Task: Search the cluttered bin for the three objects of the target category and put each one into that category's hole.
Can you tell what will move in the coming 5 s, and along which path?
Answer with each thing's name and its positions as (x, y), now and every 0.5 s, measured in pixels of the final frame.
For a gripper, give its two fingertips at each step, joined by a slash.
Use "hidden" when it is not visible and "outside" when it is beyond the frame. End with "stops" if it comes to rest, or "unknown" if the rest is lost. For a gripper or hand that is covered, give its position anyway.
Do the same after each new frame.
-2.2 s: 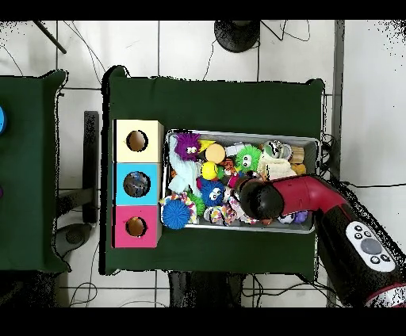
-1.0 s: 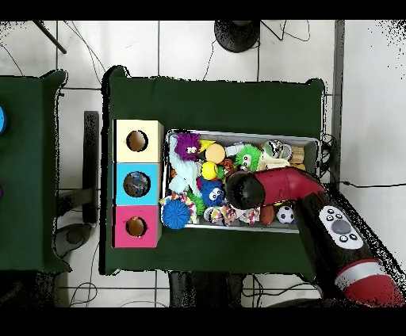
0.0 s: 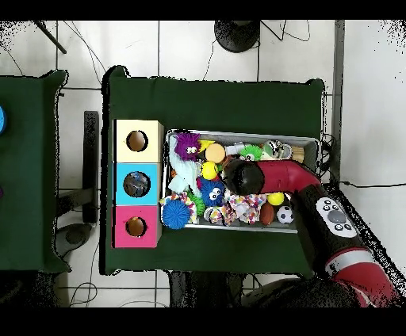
orange toy tiger: (228, 167) (229, 167) (230, 165) (231, 164) (232, 163) (230, 164) (224, 167) (217, 173) (209, 185) (189, 199) (159, 208)
gripper: (225, 169)/(233, 161) (228, 171)/(236, 163) (232, 173)/(240, 165) (235, 172)/(239, 169) (238, 168)/(238, 168) (236, 171)/(236, 171) (230, 174)/(230, 174) (222, 180)/(222, 180) (216, 195)/(217, 195) (202, 210)/(202, 210) (166, 217)/(166, 217)

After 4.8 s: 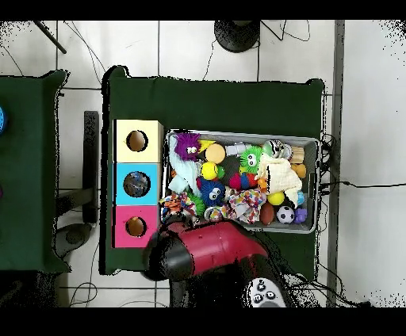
orange toy tiger: (174, 205) (151, 209) (150, 213) (152, 218) (152, 219) (145, 220) (139, 222) stops
gripper: (195, 212)/(195, 212) (161, 218)/(161, 217) (159, 219)/(159, 219) (160, 228)/(160, 228) (161, 228)/(161, 228) (157, 228)/(157, 228) (146, 230)/(146, 230) (146, 235)/(146, 235) stops

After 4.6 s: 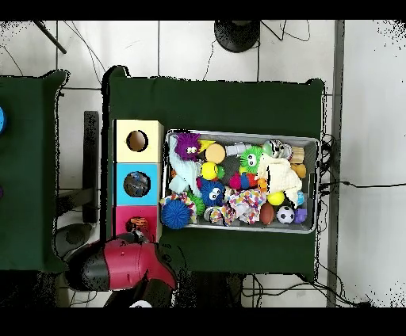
gripper: (147, 234)/(147, 234) (146, 233)/(150, 230) (146, 234)/(155, 226) (145, 235)/(155, 228) (140, 239)/(151, 231) (139, 236)/(150, 228) (141, 226)/(141, 226) (134, 214)/(134, 214) (131, 212)/(131, 212) (133, 216)/(133, 216) (138, 226)/(138, 226)

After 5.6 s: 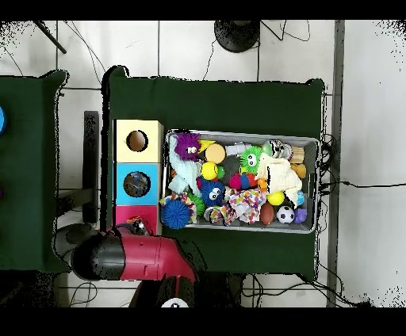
gripper: (138, 227)/(138, 227) (139, 226)/(139, 226) (147, 214)/(147, 214) (147, 213)/(147, 213) (146, 213)/(146, 213) (146, 219)/(146, 219) (144, 220)/(144, 220) (138, 219)/(138, 219) (133, 221)/(133, 221) (132, 221)/(132, 221) (127, 228)/(127, 228)

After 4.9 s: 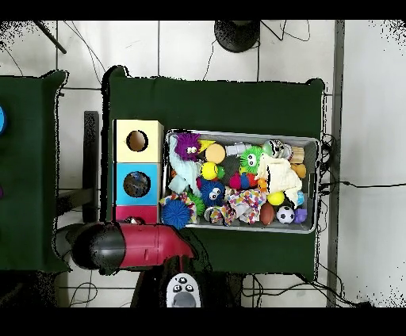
gripper: (127, 228)/(127, 228) (130, 228)/(130, 228) (135, 227)/(135, 227) (136, 227)/(136, 227) (139, 227)/(139, 227) (148, 219)/(148, 219) (148, 218)/(148, 218) (145, 218)/(145, 218) (134, 221)/(134, 221) (137, 221)/(137, 221) (143, 220)/(143, 220)

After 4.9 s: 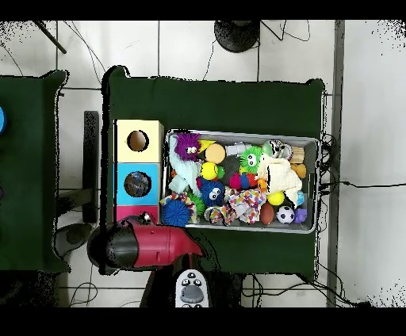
gripper: (142, 220)/(142, 220) (143, 220)/(143, 220) (138, 224)/(138, 224) (132, 229)/(132, 229) (140, 226)/(140, 226) (178, 216)/(178, 216) (207, 207)/(207, 207) (204, 185)/(204, 185) (193, 169)/(204, 162) (195, 168)/(206, 161) (191, 168)/(202, 161)

